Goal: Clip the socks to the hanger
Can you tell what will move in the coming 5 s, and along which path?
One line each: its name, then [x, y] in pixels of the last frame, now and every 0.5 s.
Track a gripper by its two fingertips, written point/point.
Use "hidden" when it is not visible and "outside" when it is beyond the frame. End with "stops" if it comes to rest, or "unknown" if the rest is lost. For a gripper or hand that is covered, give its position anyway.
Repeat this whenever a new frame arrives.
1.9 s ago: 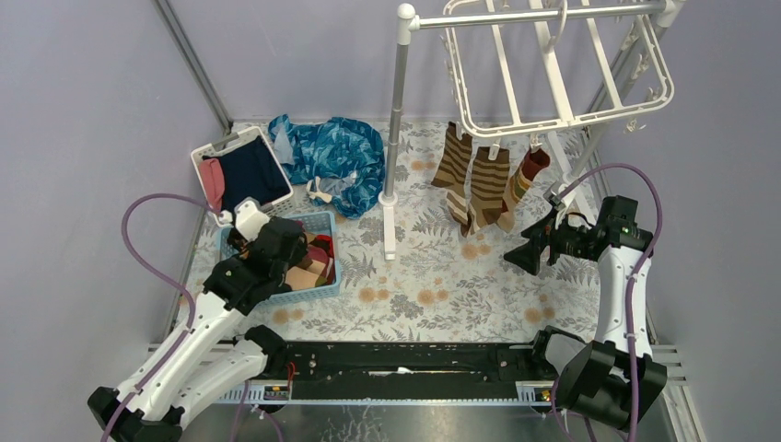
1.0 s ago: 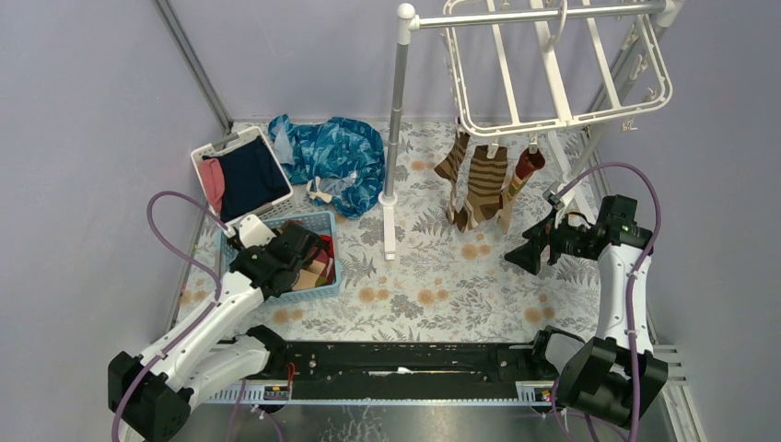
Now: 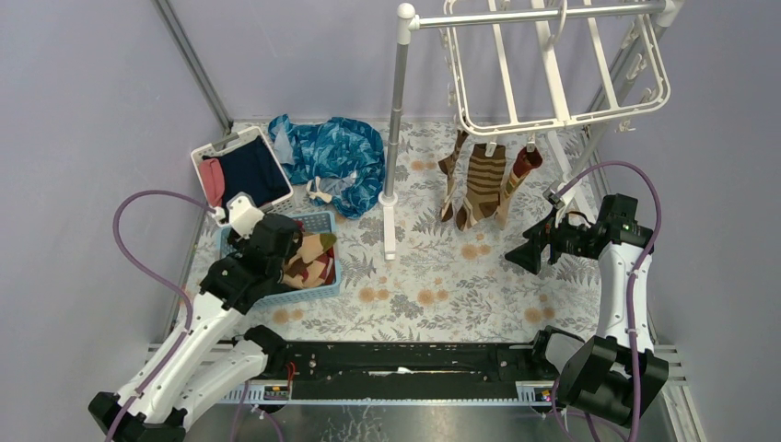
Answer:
multicolour striped sock with red cuff: [310, 249] [326, 256] [326, 256] [320, 253] [320, 253] [323, 244] [367, 247] [440, 277] [454, 266] [458, 265] [460, 271]
robot's left gripper: [289, 238]/[289, 238] [332, 241]/[332, 241] [307, 245]/[327, 231] [269, 252]/[282, 235] [280, 250]/[282, 247] [279, 238]/[279, 238] [360, 224]/[360, 224] [437, 272]/[437, 272] [449, 259]/[449, 259] [459, 262]/[459, 262] [435, 245]/[450, 280]
robot's right gripper: [505, 256]/[522, 235] [505, 256]/[522, 235] [505, 257]/[522, 236] [505, 258]/[521, 236] [505, 257]/[522, 236] [505, 257]/[521, 236] [499, 267]/[510, 237] [485, 276]/[487, 240] [477, 281]/[476, 249] [475, 261]/[474, 254] [479, 263]/[479, 262]

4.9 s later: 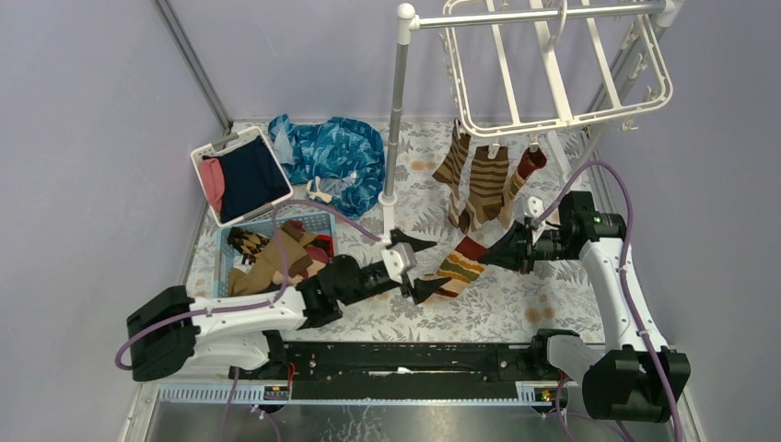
multicolour striped sock with red cuff: [459, 269] [465, 291] [465, 289] [463, 289] [460, 287] [459, 275] [458, 274] stops
robot's left gripper: [440, 249]/[454, 282] [449, 256]/[457, 281] [470, 276]/[476, 290] [478, 280]/[478, 280] [459, 284]/[459, 284] [461, 272]/[461, 272] [463, 271]/[463, 271] [464, 271]/[464, 271] [467, 270]/[467, 270] [468, 268]/[468, 268] [464, 262]/[468, 269]
robot's right gripper: [478, 259]/[477, 259] [488, 273]/[488, 273] [487, 273]/[487, 272] [486, 276]/[484, 268] [482, 293]/[478, 253] [476, 274]/[474, 251] [473, 267]/[472, 248] [473, 260]/[472, 246] [472, 262]/[470, 244] [470, 254]/[470, 250] [470, 254]/[470, 253]

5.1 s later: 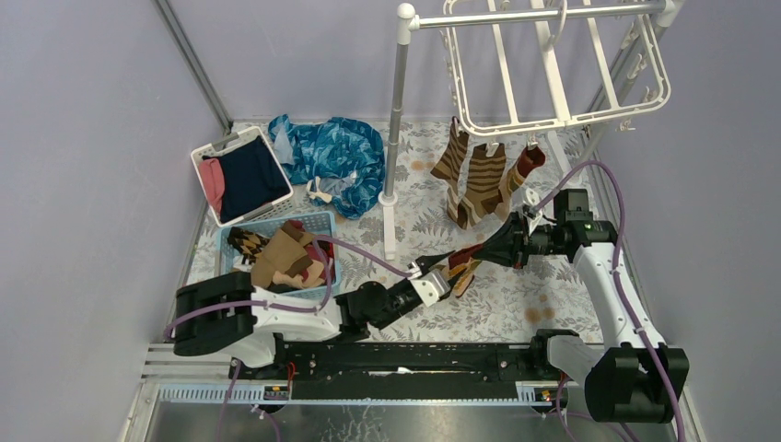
multicolour striped sock with red cuff: [461, 270] [468, 271] [509, 260] [556, 242] [566, 233] [566, 230] [564, 230] [562, 230] [560, 232] [557, 235] [550, 237]
multicolour striped sock with red cuff: [520, 177] [522, 180] [520, 178] [521, 178] [522, 177] [522, 177] [521, 179] [521, 179] [519, 178] [498, 176] [463, 165]
brown striped sock: [451, 168] [454, 171] [452, 169] [453, 168] [453, 168] [453, 168] [454, 168] [453, 169] [454, 169] [451, 162] [438, 152]
brown striped sock: [483, 183] [485, 185] [484, 184] [485, 183] [485, 183] [484, 183] [486, 183] [484, 184] [482, 183] [472, 173] [450, 161]
robot's left gripper: [459, 257]/[469, 274] [426, 240]/[450, 278] [442, 206]/[460, 234] [493, 203]/[511, 230] [513, 188]/[538, 206] [520, 182]/[525, 185] [495, 180]/[520, 195] [512, 172]/[547, 192] [522, 168]/[530, 171] [495, 154]/[495, 154] [467, 135]/[467, 135]
robot's right gripper: [471, 255]/[471, 254] [485, 257]/[485, 256] [529, 243]/[529, 242] [573, 225]/[574, 224] [576, 216]/[578, 215] [575, 216]/[576, 215] [574, 215]/[575, 214] [571, 216]/[572, 215] [568, 220]/[570, 219] [565, 223]/[566, 222] [559, 226]/[560, 225]

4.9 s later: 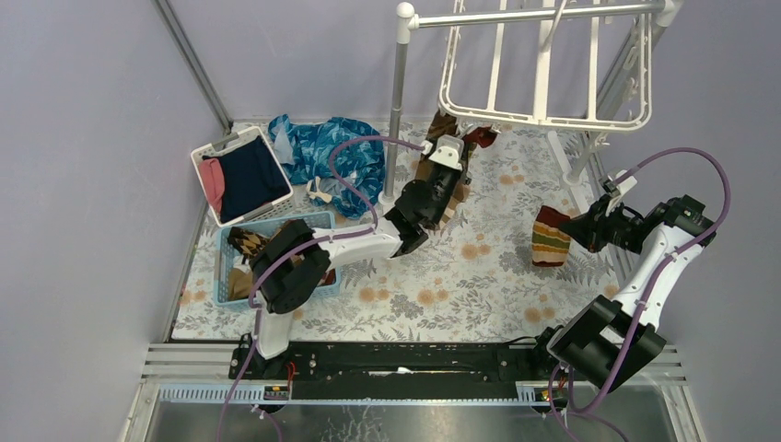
multicolour striped sock with red cuff: [550, 237] [548, 234] [550, 227] [561, 217] [565, 207] [568, 203] [569, 205] [566, 206] [553, 211] [544, 213] [530, 219]
white plastic clip hanger: [549, 54] [541, 54] [539, 54] [538, 55] [534, 58] [530, 60] [527, 60] [531, 59] [543, 60] [549, 62] [550, 62]
multicolour striped sock with red cuff: [465, 167] [448, 150] [437, 152] [423, 144] [414, 142] [406, 136] [400, 126] [403, 126] [428, 146] [456, 159] [461, 155]
brown striped sock: [438, 154] [439, 137] [433, 137] [420, 129] [418, 128] [417, 124] [415, 116] [415, 116] [424, 128] [428, 127] [431, 125]
brown striped sock: [450, 162] [444, 147] [438, 146] [428, 141] [424, 138] [421, 133] [417, 123] [416, 124] [421, 136] [429, 137] [435, 134]
robot's left gripper: [470, 136]/[470, 136] [449, 123]/[449, 123] [448, 121]/[448, 121] [429, 112]/[429, 112] [426, 104]/[426, 104] [416, 95]/[416, 95] [403, 76]/[403, 76] [403, 72]/[408, 72] [407, 108]/[418, 107] [404, 132]/[418, 134] [449, 162]/[463, 182]
robot's right gripper: [559, 226]/[560, 225] [557, 224]/[558, 223] [564, 210]/[565, 209] [570, 205]/[571, 204] [578, 189]/[580, 188] [580, 184]/[581, 183] [583, 185]/[584, 184] [579, 187]/[580, 186] [564, 194]/[565, 194] [555, 198]/[556, 197] [543, 206]/[544, 205]

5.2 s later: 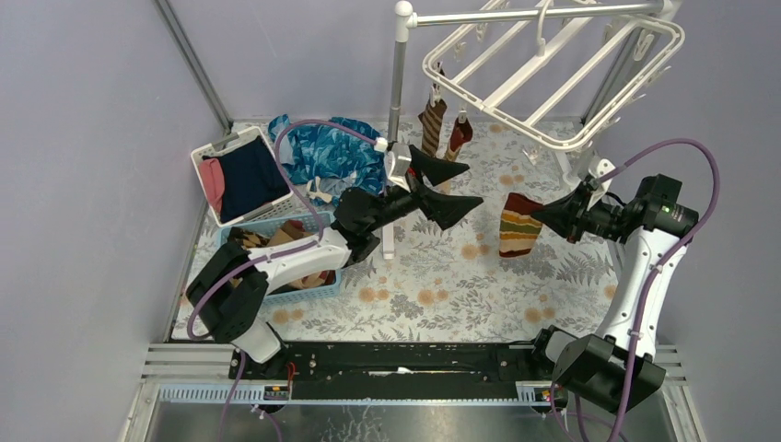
multicolour striped sock with red cuff: [520, 226] [520, 228] [519, 229] [514, 231] [507, 237] [501, 241] [500, 242] [500, 243] [497, 245] [479, 241] [470, 236]
robot's left gripper: [470, 167]/[483, 197] [500, 153]/[512, 189] [510, 140]/[512, 176] [487, 177]/[487, 210] [488, 205]/[488, 229] [494, 218]/[495, 233] [495, 227]/[495, 227] [496, 229]/[495, 239] [501, 234]/[501, 234] [485, 226]/[485, 226] [476, 221]/[476, 221]
robot's right gripper: [531, 213]/[532, 212] [530, 214]/[531, 212] [530, 214]/[531, 212] [526, 218]/[527, 217] [515, 226]/[515, 225] [512, 227]/[513, 226] [511, 229]/[511, 228] [511, 230]/[511, 229] [509, 232]/[510, 231] [506, 249]/[517, 214] [516, 225]/[531, 187]

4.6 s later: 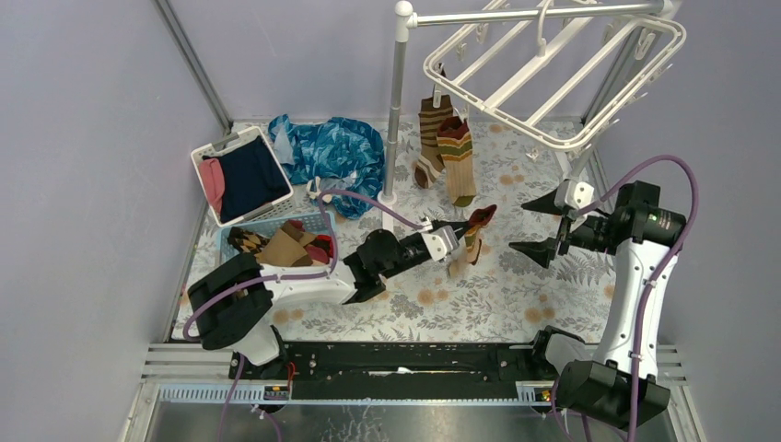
robot's right gripper: [508, 245]/[520, 207] [519, 213]/[536, 178] [526, 191]/[546, 157] [514, 221]/[537, 190] [522, 187]/[553, 160] [520, 179]/[550, 149] [517, 166]/[544, 139] [518, 160]/[544, 136] [520, 155]/[543, 133] [518, 153]/[539, 134] [519, 151]/[536, 134]

